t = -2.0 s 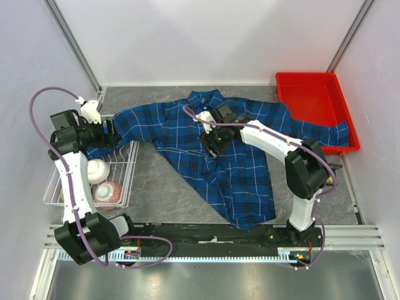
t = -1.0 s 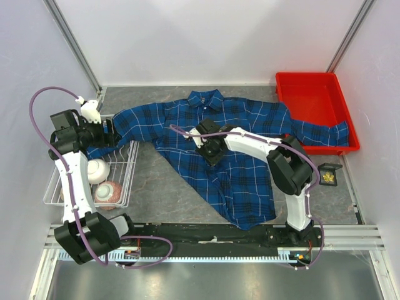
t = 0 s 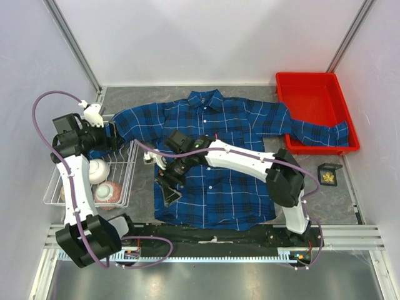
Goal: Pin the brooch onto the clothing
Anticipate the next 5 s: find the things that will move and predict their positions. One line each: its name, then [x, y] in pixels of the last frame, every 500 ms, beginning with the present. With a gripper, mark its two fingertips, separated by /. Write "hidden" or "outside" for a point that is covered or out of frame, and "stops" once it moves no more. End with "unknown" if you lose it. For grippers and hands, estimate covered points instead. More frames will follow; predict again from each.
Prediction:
left gripper: [123, 144]/[122, 137] [148, 158]/[153, 153] [159, 177]/[166, 174] [159, 182]/[167, 179] [159, 160]/[172, 150] [169, 144]/[184, 133] [179, 139]/[194, 130] [183, 135]/[198, 127] [187, 130]/[202, 124] stops
right gripper: [167, 206]/[181, 196] [213, 174]/[222, 169] [241, 179]/[247, 174] [247, 179]/[253, 175] [252, 148]/[256, 145] [269, 153]/[279, 149] [287, 166]/[298, 162] [300, 173]/[309, 170] [313, 181]/[321, 179] [321, 184]/[328, 182] [321, 184]/[328, 182]

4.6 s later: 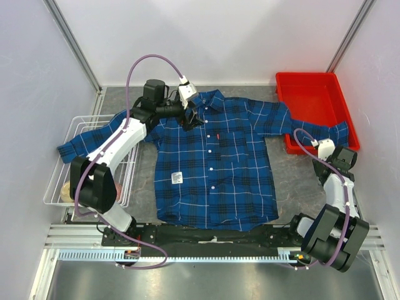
left gripper: [188, 129]/[204, 123] [187, 130]/[203, 124] [187, 130]/[203, 123] [188, 129]/[204, 123] [189, 128]/[205, 123] [189, 129]/[205, 123] [189, 129]/[206, 123] [189, 129]/[206, 123] [189, 130]/[206, 124] [191, 134]/[205, 127] [197, 145]/[204, 126]
right gripper: [321, 184]/[328, 182] [321, 184]/[328, 182] [321, 184]/[329, 183] [321, 182]/[330, 184] [321, 180]/[330, 183] [321, 178]/[330, 182] [320, 176]/[330, 181] [316, 178]/[326, 183] [313, 178]/[324, 185] [305, 174]/[315, 180] [269, 151]/[274, 155]

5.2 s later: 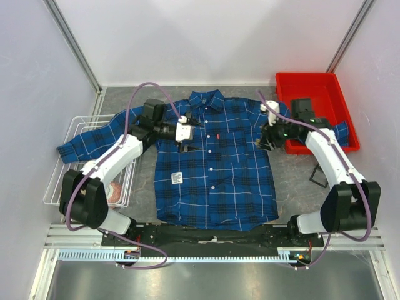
gold brooch: [258, 143] [226, 147] [221, 150] [219, 152] [220, 151] [217, 138] [215, 140] [214, 140] [213, 139] stops
left gripper: [199, 149]/[203, 126] [216, 157]/[217, 138] [219, 153]/[220, 141] [219, 153]/[219, 147] [220, 152]/[220, 149] [216, 139]/[216, 136] [212, 142]/[213, 139] [211, 142]/[212, 138] [205, 140]/[206, 132] [206, 140]/[206, 133] [208, 140]/[208, 135]
right gripper: [257, 143]/[261, 146] [225, 146]/[228, 150] [221, 149]/[223, 152] [220, 150]/[223, 154] [221, 150]/[236, 151] [226, 139]/[243, 143] [219, 139]/[237, 143] [216, 140]/[219, 144] [215, 139]/[217, 142] stops

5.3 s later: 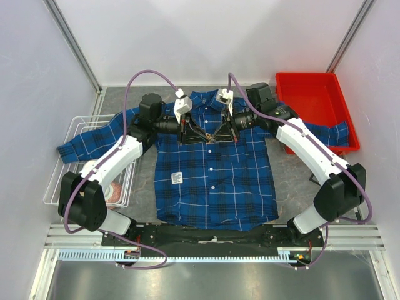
gold brooch: [210, 137] [210, 136] [208, 131] [206, 119] [207, 110] [207, 108] stops
left gripper: [209, 140]/[209, 136] [208, 138]/[209, 134] [204, 130]/[203, 124] [195, 118]/[193, 108] [198, 121]/[195, 111] [205, 125]/[203, 116] [204, 118]/[202, 110] [202, 112]/[201, 106] [202, 112]/[201, 107] [202, 112]/[201, 108] [204, 118]/[203, 113]
right gripper: [211, 137]/[213, 141] [211, 135]/[213, 139] [210, 130]/[212, 134] [209, 118]/[211, 122] [208, 108]/[209, 111] [208, 107]/[209, 110] [207, 105]/[209, 109] [207, 105]/[208, 109] [206, 106]/[208, 110] [206, 107]/[207, 110] [210, 110]/[212, 110]

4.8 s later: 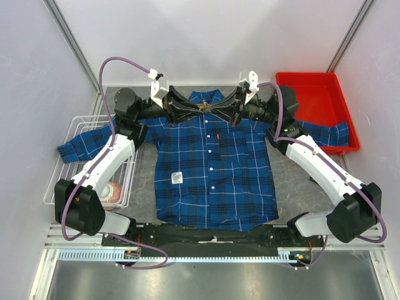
left gripper: [202, 112]/[201, 108] [206, 128]/[206, 124] [209, 140]/[209, 136] [209, 142]/[209, 139] [209, 141]/[210, 138] [211, 140]/[211, 137] [211, 140]/[212, 137] [211, 139]/[212, 136] [208, 132]/[208, 127] [202, 118]/[201, 110] [197, 106]/[195, 96]
right gripper: [206, 107]/[207, 111] [218, 116]/[224, 107] [221, 126]/[228, 111] [209, 133]/[212, 125] [208, 136]/[209, 129] [209, 136]/[210, 130] [209, 136]/[211, 131] [209, 136]/[210, 131] [208, 129]/[209, 125] [206, 116]/[206, 112] [204, 105]/[203, 100]

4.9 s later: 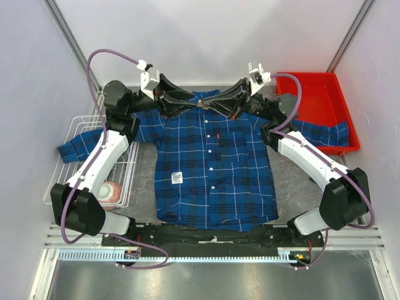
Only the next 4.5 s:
gold brooch: [201, 104] [200, 105] [199, 106] [202, 113] [204, 119] [204, 121] [204, 122] [204, 122] [204, 124] [203, 128]
left gripper: [197, 106]/[194, 96] [198, 107]/[197, 101] [199, 109]/[199, 106] [200, 115]/[200, 112] [201, 121]/[201, 118] [200, 124]/[201, 121] [199, 127]/[200, 125] [198, 133]/[199, 129] [197, 133]/[198, 129] [201, 131]/[201, 127]
right gripper: [204, 105]/[203, 100] [202, 106]/[203, 101] [201, 107]/[202, 101] [210, 113]/[215, 102] [219, 119]/[228, 104] [214, 126]/[219, 117] [209, 132]/[211, 129] [210, 131]/[211, 129] [209, 132]/[210, 129] [207, 134]/[208, 131]

